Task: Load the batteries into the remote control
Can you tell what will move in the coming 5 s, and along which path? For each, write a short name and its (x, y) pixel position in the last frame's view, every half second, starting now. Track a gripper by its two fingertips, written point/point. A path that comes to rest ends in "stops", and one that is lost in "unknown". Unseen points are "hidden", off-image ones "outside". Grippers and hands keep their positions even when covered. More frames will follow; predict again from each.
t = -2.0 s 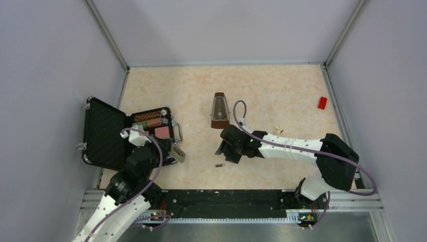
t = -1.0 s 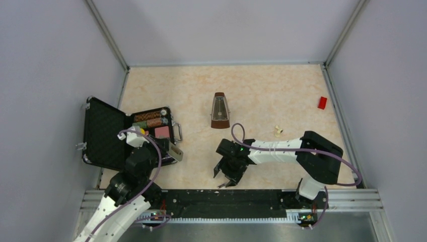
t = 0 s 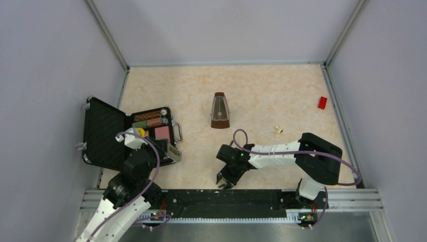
grey remote control: (173, 152) (174, 153) (176, 153) (182, 152) (189, 151) (190, 152) (190, 152) (197, 152) (205, 152) stops
small dark battery: (223, 187) (224, 186) (225, 183) (234, 176) (244, 167) (246, 166) (246, 166) (236, 154) (222, 140) (212, 154) (211, 155)
robot's left gripper: (162, 141)/(166, 139) (162, 141)/(166, 139) (164, 141)/(168, 139) (180, 139)/(184, 138) (184, 138)/(187, 137) (184, 138)/(188, 138) (185, 139)/(188, 138) (191, 140)/(195, 140) (204, 140)/(207, 139) stops
robot's right gripper: (218, 184)/(223, 188) (221, 185)/(224, 188) (223, 184)/(224, 185) (239, 169)/(239, 169) (243, 164)/(249, 166) (244, 164)/(249, 166) (249, 163)/(250, 164) (249, 155)/(249, 155) (220, 134)/(220, 134) (207, 143)/(207, 142) (208, 145)/(208, 145)

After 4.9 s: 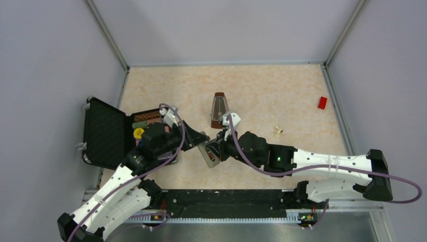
robot's right gripper: (207, 143)/(207, 143) (208, 145)/(208, 145) (208, 149)/(209, 149) (207, 150)/(209, 149) (206, 152)/(211, 148) (208, 149)/(224, 145) (216, 149)/(228, 160) (211, 145)/(221, 160) (210, 141)/(218, 157) (210, 138)/(216, 154) (211, 140)/(215, 153)

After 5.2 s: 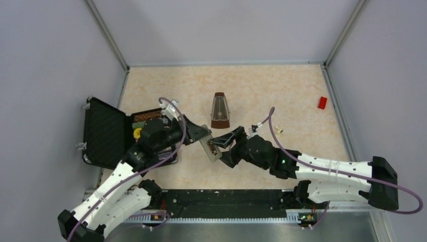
grey remote control: (209, 144) (209, 143) (208, 143) (207, 143) (206, 142) (206, 145) (206, 146) (207, 146) (206, 146) (201, 147) (196, 149)
small dark battery: (212, 148) (212, 147) (211, 147) (210, 146) (209, 146) (208, 149) (208, 151) (209, 151) (208, 150) (203, 151) (198, 151)
robot's left gripper: (208, 132)/(211, 131) (208, 132)/(210, 130) (207, 131)/(208, 128) (206, 130)/(208, 128) (203, 129)/(205, 128) (207, 134)/(209, 135) (207, 134)/(209, 134) (207, 134)/(209, 134) (207, 133)/(209, 133) (204, 132)/(206, 132) (191, 135)/(195, 134)
robot's right gripper: (210, 140)/(215, 152) (210, 141)/(214, 152) (207, 138)/(211, 147) (210, 138)/(212, 144) (221, 134)/(227, 144) (209, 140)/(220, 131) (210, 152)/(220, 142) (207, 150)/(214, 143) (207, 148)/(212, 144) (217, 142)/(230, 134) (242, 143)/(250, 143)

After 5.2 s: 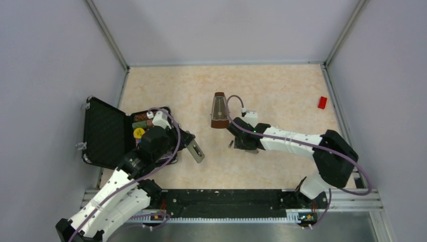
grey remote control: (194, 149) (190, 151) (189, 151) (194, 151) (205, 148) (216, 145) (228, 145) (239, 145) stops
small dark battery: (196, 151) (192, 152) (191, 153) (196, 153) (208, 151) (219, 148) (229, 149) (240, 149) stops
small dark battery: (231, 144) hidden hidden hidden hidden (244, 133) (244, 140) (244, 147) stops
robot's left gripper: (190, 137)/(193, 136) (185, 138)/(189, 136) (182, 139)/(186, 137) (187, 139)/(191, 137) (193, 138)/(196, 137) (216, 135)/(218, 133) (237, 132)/(238, 131) (242, 134)/(243, 133) stops
robot's right gripper: (238, 144)/(246, 145) (227, 142)/(234, 143) (230, 143)/(233, 144) (236, 146)/(239, 146) (236, 147)/(237, 147) (243, 131)/(244, 131) (241, 143)/(242, 142) (241, 148)/(243, 148) (241, 151)/(243, 151) (239, 149)/(241, 148) (235, 146)/(241, 144)

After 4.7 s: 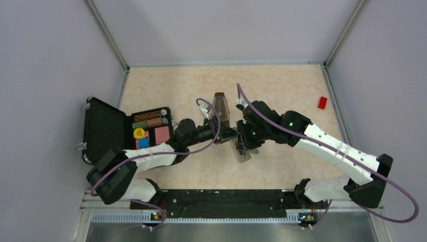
grey remote control: (240, 145) (239, 145) (238, 144) (237, 144) (236, 144) (236, 144) (236, 144) (236, 145) (236, 146) (225, 145) (215, 144)
robot's left gripper: (240, 134)/(241, 133) (240, 133)/(240, 132) (238, 133)/(239, 131) (238, 133)/(238, 131) (238, 134)/(238, 131) (237, 134)/(238, 132) (237, 134)/(238, 132) (237, 134)/(238, 132) (237, 135)/(238, 133) (221, 132)/(225, 130) (214, 133)/(219, 133)
robot's right gripper: (238, 148)/(240, 147) (238, 144)/(244, 142) (244, 145)/(247, 141) (240, 149)/(242, 146) (241, 156)/(243, 152) (240, 153)/(240, 153) (238, 152)/(241, 148) (235, 148)/(238, 145) (236, 144)/(240, 141) (240, 153)/(245, 152) (240, 152)/(246, 153)

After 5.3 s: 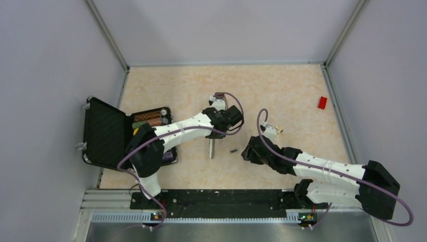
grey remote control: (212, 144) (195, 139) (187, 132) (182, 126) (180, 121) (182, 121) (189, 127) (211, 136) (222, 138) (226, 139) (229, 140)
small dark battery: hidden hidden (189, 134) (184, 128) (182, 122) (184, 122) (191, 129) (213, 140) (224, 141) (228, 142) (230, 143)
small dark battery: (234, 151) (234, 154) hidden hidden hidden hidden hidden (223, 140) (228, 142) (230, 142) (232, 142)
robot's left gripper: (208, 134)/(213, 134) (189, 127)/(193, 126) (181, 120)/(185, 118) (174, 113)/(177, 111) (174, 110)/(177, 107) (175, 109)/(178, 106) (186, 118)/(188, 116) (210, 125)/(211, 124) (222, 127)/(222, 126) (226, 128)/(226, 127) (227, 129)/(227, 128)
robot's right gripper: (243, 154)/(249, 155) (234, 146)/(240, 147) (234, 156)/(240, 150) (233, 157)/(235, 150) (236, 154)/(236, 151) (237, 155)/(237, 154) (236, 154)/(237, 154) (225, 142)/(225, 142) (232, 150)/(232, 150) (231, 148)/(232, 148) (232, 147)/(232, 146)

